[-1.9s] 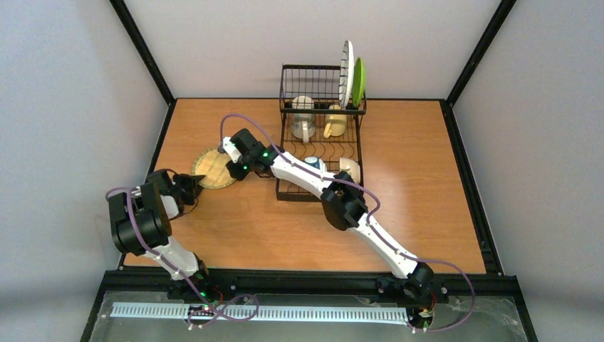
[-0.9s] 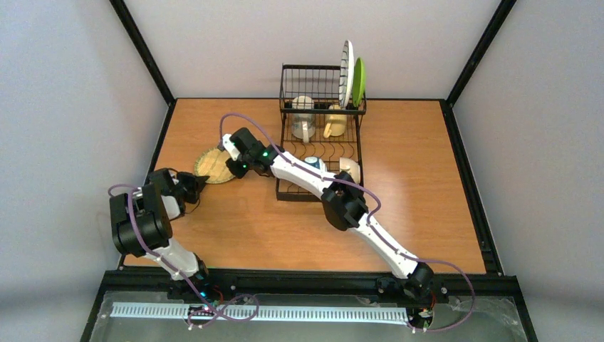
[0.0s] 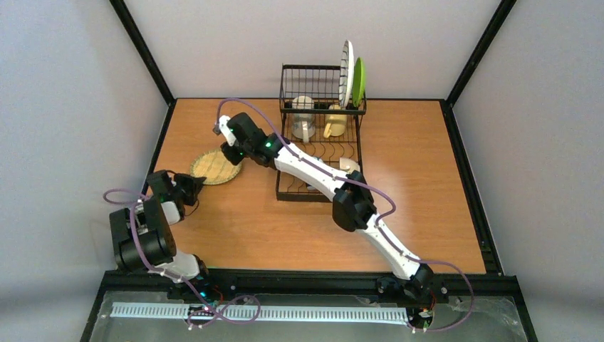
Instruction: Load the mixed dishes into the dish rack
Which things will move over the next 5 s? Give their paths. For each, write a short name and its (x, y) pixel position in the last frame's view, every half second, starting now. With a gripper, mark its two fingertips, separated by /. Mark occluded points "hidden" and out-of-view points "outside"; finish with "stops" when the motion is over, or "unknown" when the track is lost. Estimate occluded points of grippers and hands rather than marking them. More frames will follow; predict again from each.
round woven bamboo plate: (216, 167) (213, 161) (210, 155) (208, 148) (213, 142) (213, 129) (213, 126) (213, 125) (214, 124) stops
left gripper: (207, 177)/(203, 180) (204, 172)/(200, 176) (201, 168)/(198, 172) (198, 163)/(195, 168) (201, 158)/(199, 163) (200, 146)/(198, 151) (200, 144)/(197, 148) (200, 143)/(197, 148) (201, 142)/(198, 147) stops
right gripper: (221, 148)/(231, 163) (226, 143)/(237, 159) (232, 137)/(242, 155) (238, 131)/(247, 151) (243, 125)/(249, 133) (246, 121)/(249, 129) (253, 118)/(257, 125) (259, 115)/(264, 121) (252, 116)/(256, 121) (244, 117)/(249, 121) (238, 117)/(242, 121)

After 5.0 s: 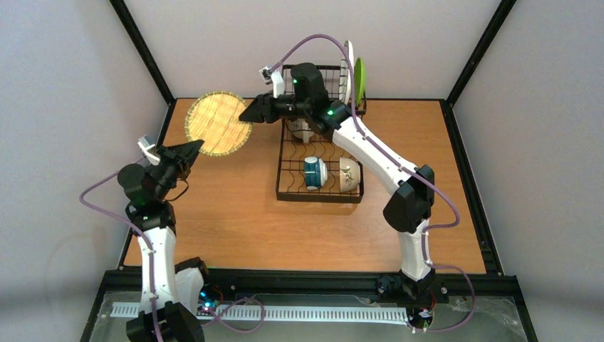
round woven bamboo plate: (218, 123) (222, 119) (222, 115) (223, 120) (227, 119) (236, 103) (257, 75) hidden hidden hidden hidden
right gripper: (238, 117)/(242, 121) (232, 119)/(236, 123) (233, 113)/(237, 117) (234, 116)/(238, 120) (238, 115)/(242, 119) (247, 100)/(251, 105) (267, 81)/(271, 90) (285, 73)/(290, 82) (299, 75)/(303, 80) (307, 76)/(311, 79) (313, 77)/(317, 79)

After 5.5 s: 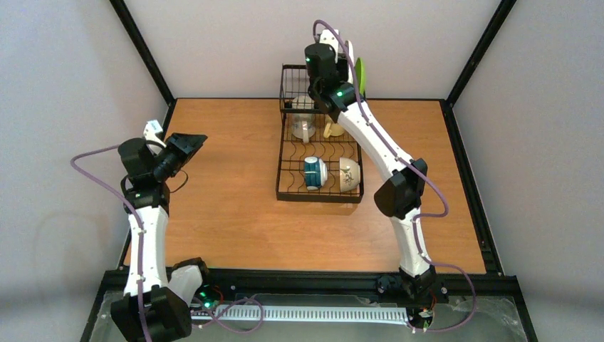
right gripper: (319, 77)/(323, 79) (324, 76)/(327, 78) (324, 78)/(328, 80) (324, 82)/(328, 84) (324, 84)/(329, 86) (323, 85)/(330, 87) (321, 87)/(330, 89) (320, 89)/(331, 92) (318, 88)/(330, 90) (316, 84)/(329, 86) (315, 80)/(327, 82)

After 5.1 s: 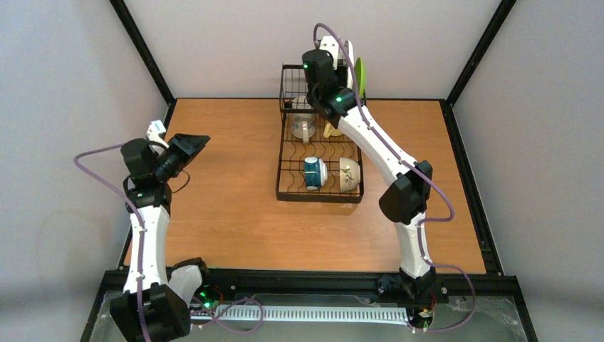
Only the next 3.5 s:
left gripper: (210, 137)/(206, 144) (208, 134)/(203, 141) (211, 123)/(209, 128) (216, 127)/(212, 132) (220, 131)/(217, 137) (225, 135)/(221, 142) (227, 131)/(224, 140) (229, 125)/(226, 136)
right gripper: (314, 79)/(327, 81) (320, 74)/(332, 76) (379, 102)/(387, 107) (371, 112)/(378, 119) (365, 122)/(371, 130) (360, 131)/(364, 140) (354, 137)/(358, 146) (373, 134)/(378, 141)

